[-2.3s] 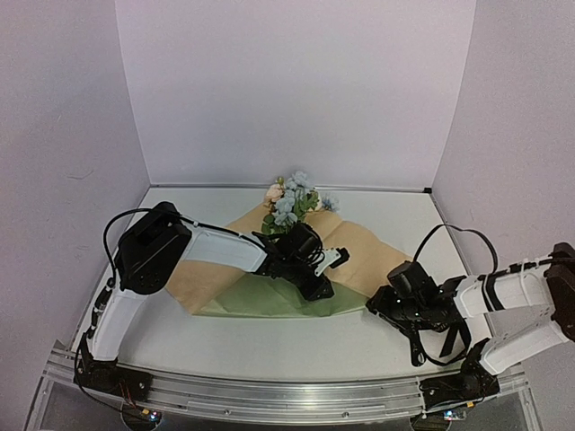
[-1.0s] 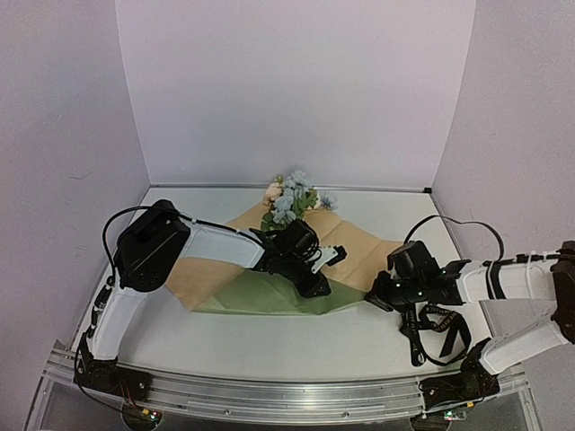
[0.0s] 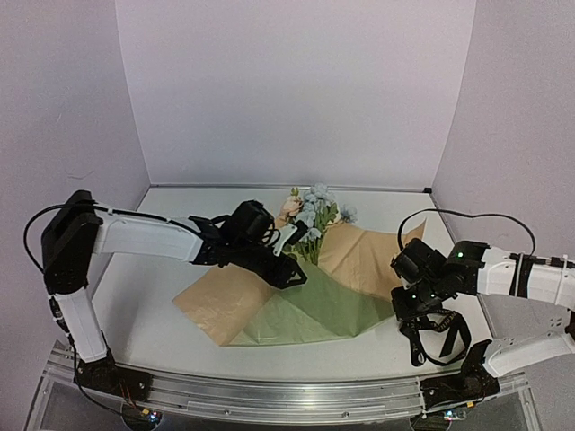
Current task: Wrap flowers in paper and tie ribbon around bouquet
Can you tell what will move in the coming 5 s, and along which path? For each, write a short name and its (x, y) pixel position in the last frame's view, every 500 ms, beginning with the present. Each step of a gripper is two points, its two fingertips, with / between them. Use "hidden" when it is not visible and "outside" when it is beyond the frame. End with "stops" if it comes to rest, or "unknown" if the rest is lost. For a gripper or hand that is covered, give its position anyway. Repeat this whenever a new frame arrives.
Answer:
green and tan wrapping paper: (297, 287) (298, 288) (296, 288) (286, 287) (279, 287) (278, 288) stops
left gripper: (307, 278)/(303, 283) (280, 304)/(276, 309) (276, 313)/(273, 317) (279, 308)/(275, 312) (280, 308)/(277, 311) (281, 307)/(277, 311) (281, 306)/(278, 311) (282, 298)/(278, 302) (282, 287)/(279, 292) (283, 278)/(279, 283) (283, 278)/(279, 283)
right gripper: (394, 311)/(397, 315) (395, 311)/(399, 315) (392, 309)/(396, 314) (366, 305)/(371, 310) (330, 310)/(335, 314) (316, 313)/(321, 317) (303, 316)/(307, 320) (297, 317)/(302, 321) (293, 317)/(300, 322) (291, 317)/(300, 322) (317, 317)/(324, 322)

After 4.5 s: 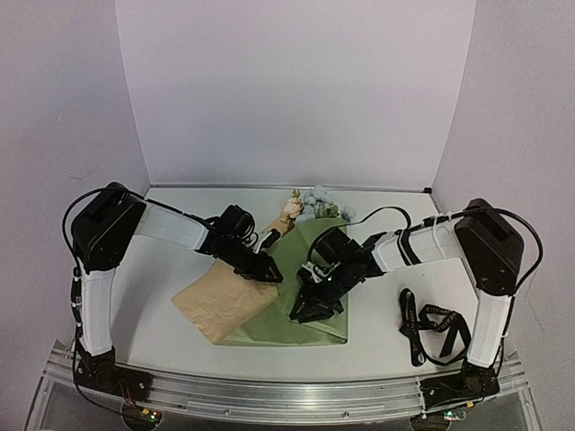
left gripper: (283, 278)/(279, 283) (283, 278)/(279, 283) (283, 278)/(279, 283) (282, 279)/(279, 284) (280, 272)/(276, 276) (282, 268)/(279, 273) (290, 282)/(286, 286) (296, 304)/(292, 308) (292, 312)/(287, 316) (295, 304)/(291, 308) (301, 293)/(297, 298)
right gripper: (289, 317)/(298, 322) (315, 317)/(323, 322) (341, 318)/(347, 322) (343, 316)/(350, 319) (338, 320)/(347, 322) (335, 328)/(347, 329) (331, 335)/(347, 336) (331, 339)/(348, 338) (326, 318)/(338, 321) (317, 315)/(326, 319) (307, 315)/(313, 320)

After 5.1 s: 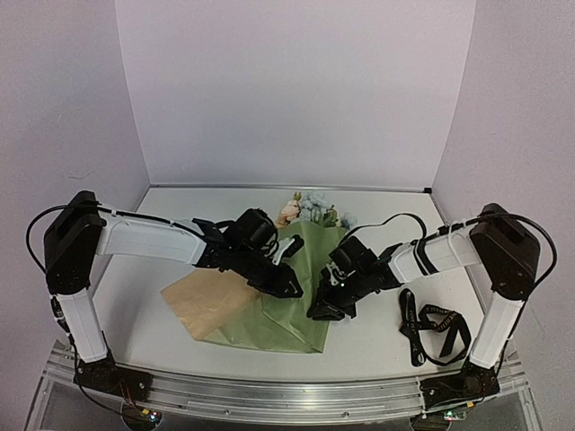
left gripper: (303, 293)/(299, 297) (298, 304)/(294, 308) (293, 314)/(288, 318) (291, 314)/(287, 318) (290, 314)/(285, 317) (287, 312)/(282, 315) (279, 304)/(275, 308) (270, 302)/(266, 307) (257, 318)/(252, 323) (243, 334)/(238, 338) (230, 339)/(224, 344)
right gripper: (306, 315)/(313, 320) (309, 322)/(317, 327) (313, 330)/(321, 334) (320, 297)/(327, 302) (328, 264)/(332, 271) (331, 243)/(334, 250) (313, 271)/(318, 277) (299, 293)/(305, 299) (289, 309)/(296, 314) (280, 325)/(286, 329) (275, 332)/(282, 336)

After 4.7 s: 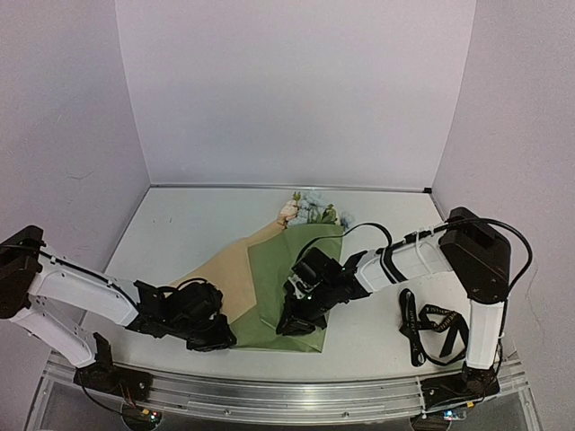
green and tan wrapping paper: (264, 291) (263, 291) (263, 290) (262, 290) (263, 290) (264, 289) (263, 289) (268, 286) (274, 282) (279, 281) (284, 280)
left gripper: (236, 341)/(232, 346) (225, 336)/(218, 343) (214, 331)/(204, 341) (206, 331)/(196, 342) (203, 335)/(198, 342) (203, 332)/(199, 337) (201, 331)/(198, 337) (215, 318)/(211, 323) (231, 302)/(227, 307) (247, 301)/(244, 306) (265, 302)/(261, 308)
right gripper: (276, 332)/(282, 336) (275, 332)/(281, 335) (274, 332)/(280, 335) (273, 331)/(279, 335) (273, 331)/(279, 335) (274, 339)/(280, 342) (262, 347)/(269, 350) (259, 349)/(265, 352) (258, 350)/(263, 353) (276, 346)/(281, 349) (298, 341)/(303, 344)

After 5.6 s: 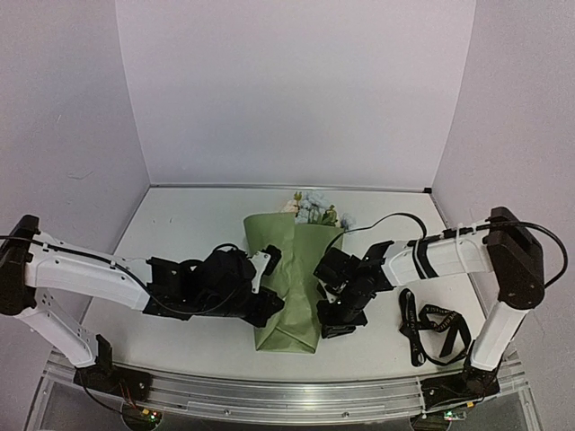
left gripper: (284, 304)/(280, 309) (294, 310)/(290, 315) (305, 316)/(301, 322) (305, 318)/(300, 323) (284, 314)/(280, 319) (274, 319)/(270, 323) (271, 330)/(267, 334) (269, 340)/(264, 345) (269, 340)/(264, 345) (270, 336)/(266, 341) (273, 329)/(269, 333)
right gripper: (322, 336)/(327, 339) (322, 315)/(333, 321) (323, 294)/(340, 303) (322, 285)/(332, 292) (317, 279)/(323, 284) (310, 286)/(315, 289) (302, 300)/(307, 303) (294, 314)/(299, 318) (286, 326)/(291, 329) (286, 332)/(291, 335) (293, 334)/(298, 337)

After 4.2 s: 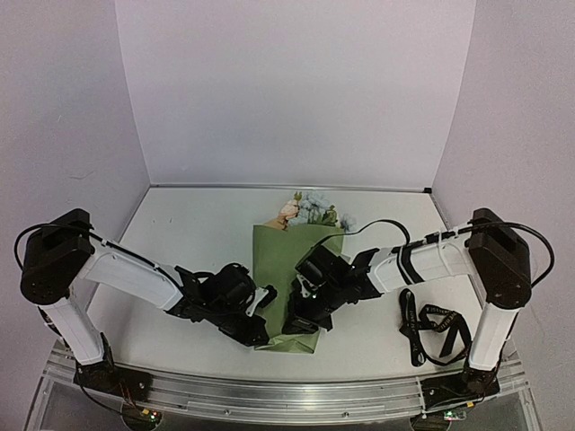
left gripper: (269, 340)/(264, 345) (271, 333)/(267, 337) (274, 326)/(270, 329) (276, 318)/(272, 322) (269, 306)/(265, 310) (267, 281)/(262, 286) (261, 257)/(256, 263) (252, 237)/(247, 243) (256, 272)/(250, 277) (266, 323)/(260, 328) (268, 326)/(262, 332)
right gripper: (282, 331)/(287, 334) (289, 333)/(295, 336) (297, 335)/(302, 338) stops

